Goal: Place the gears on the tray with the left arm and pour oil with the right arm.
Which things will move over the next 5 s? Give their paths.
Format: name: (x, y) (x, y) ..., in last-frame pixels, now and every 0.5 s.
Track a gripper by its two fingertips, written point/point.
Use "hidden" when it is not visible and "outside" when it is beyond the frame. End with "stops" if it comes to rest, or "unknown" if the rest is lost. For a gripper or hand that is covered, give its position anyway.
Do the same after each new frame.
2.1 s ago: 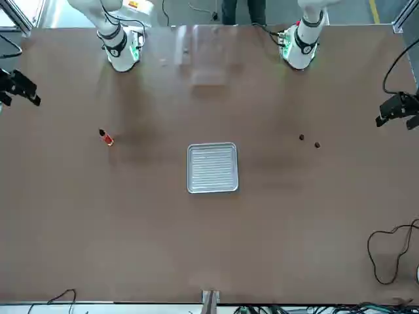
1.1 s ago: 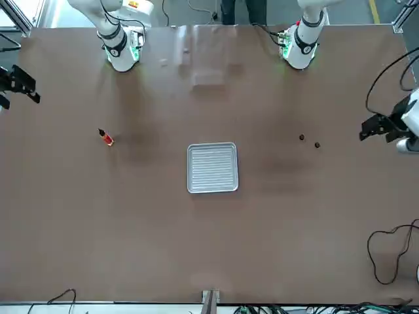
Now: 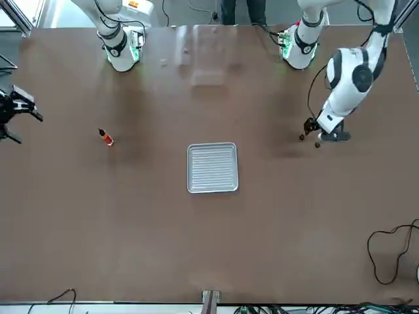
left gripper: (43, 120)/(21, 143) (52, 120)/(36, 146) (63, 122)/(52, 149) (75, 125)/(68, 150) (88, 128)/(83, 150) (96, 124)/(92, 147) (103, 124)/(101, 146) (106, 126)/(103, 147) (109, 129)/(107, 148) (110, 132)/(108, 148) (111, 134)/(109, 148)
right gripper: (306, 133)/(318, 135) (297, 137)/(307, 138) (298, 137)/(306, 138) (299, 137)/(305, 139) (299, 138)/(304, 139) (297, 150)/(302, 151) (266, 155)/(272, 156) (217, 152)/(222, 154) (211, 161)/(217, 162) (215, 168)/(224, 170) (249, 164)/(259, 166)

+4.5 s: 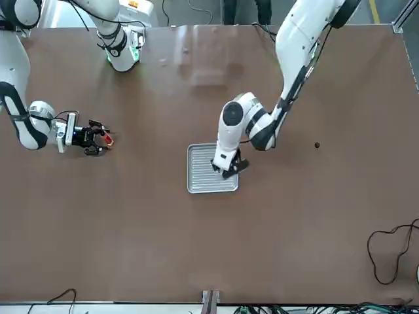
small red oil bottle: (107, 137) (106, 138) (106, 138) (106, 139) (107, 141) (108, 141) (116, 145) (123, 148) (130, 152) (136, 155) (141, 157)
left gripper: (110, 132)/(108, 148) (111, 134)/(109, 148) (111, 136)/(110, 148) (112, 138)/(111, 148) (113, 139)/(111, 148) (114, 141)/(113, 149) (122, 144)/(120, 152) (129, 147)/(128, 154) (135, 150)/(133, 158) (142, 154)/(140, 161) (146, 155)/(144, 163)
right gripper: (215, 168)/(224, 170) (249, 164)/(259, 166) (283, 160)/(294, 163) (311, 155)/(323, 158) (316, 145)/(325, 147) (314, 145)/(321, 147) (310, 155)/(316, 156) (301, 167)/(307, 167) (260, 172)/(265, 174) (220, 170)/(225, 172) (206, 169)/(212, 171)

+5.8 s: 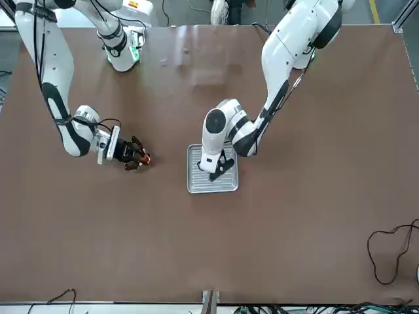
small red oil bottle: (144, 158) (147, 157) (157, 154) (178, 148) (196, 137) (209, 130) (213, 132) (216, 134) (220, 134) stops
left gripper: (149, 156)/(147, 164) (153, 156)/(151, 163) (163, 152)/(161, 160) (184, 147)/(182, 155) (201, 137)/(198, 145) (214, 129)/(212, 137) (217, 131)/(215, 140) (221, 133)/(218, 142) (225, 131)/(222, 139) (228, 129)/(224, 135) (228, 128)/(224, 133)
right gripper: (205, 170)/(211, 173) (205, 177)/(215, 180) (253, 181)/(270, 185) (302, 173)/(325, 177) (344, 138)/(374, 141) (351, 112)/(383, 112) (350, 114)/(381, 115) (351, 118)/(382, 120) (354, 119)/(387, 121) (358, 125)/(390, 127) (358, 128)/(390, 129)

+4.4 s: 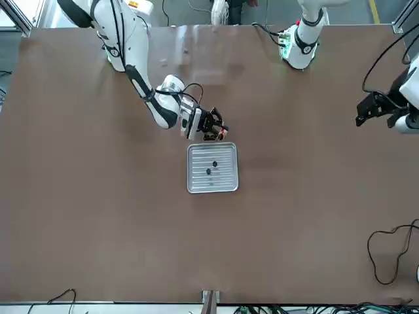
small red oil bottle: (223, 134) (222, 135) (224, 133) (226, 132) (223, 137) (220, 141) (220, 142) (219, 142) (216, 145) (213, 149) (210, 152)
left gripper: (228, 129)/(224, 135) (227, 129)/(223, 133) (230, 125)/(226, 130) (232, 122)/(228, 128) (230, 127)/(225, 131) (227, 132)/(223, 134) (226, 132)/(222, 134) (225, 132)/(221, 134) (223, 136)/(219, 138) (220, 141)/(214, 145) (217, 147)/(211, 153)
right gripper: (357, 124)/(390, 126) (358, 128)/(390, 129) (359, 128)/(390, 130) (359, 128)/(391, 130) (361, 130)/(392, 132) (362, 132)/(394, 134) (365, 133)/(398, 134) stops

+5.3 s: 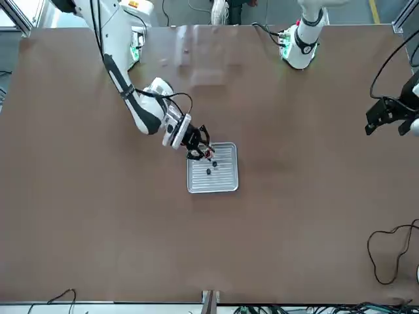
small red oil bottle: (208, 154) (196, 158) (184, 162) (169, 164) (154, 162) (141, 157) (130, 150) (119, 142) (113, 136) (107, 132) (106, 134)
left gripper: (214, 151)/(209, 158) (202, 155)/(196, 162) (190, 159)/(184, 165) (174, 162)/(168, 168) (159, 162)/(154, 168) (147, 157)/(142, 164) (136, 149)/(131, 157) (125, 142)/(122, 149) (119, 137)/(116, 144) (114, 133)/(111, 140) (113, 134)/(110, 142)

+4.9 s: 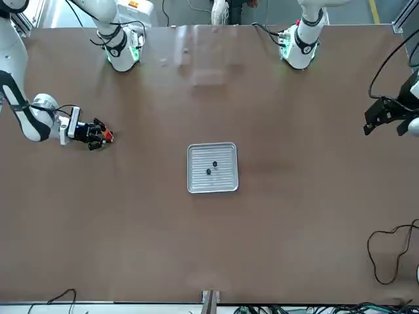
left gripper: (113, 134)/(110, 141) (113, 133)/(110, 143) (112, 127)/(108, 145) (111, 123)/(108, 145) (110, 121)/(106, 142) (105, 117)/(101, 139) (102, 114)/(98, 137) (99, 116)/(95, 141) (99, 120)/(92, 147) (97, 124)/(88, 152) (93, 127)/(81, 151)

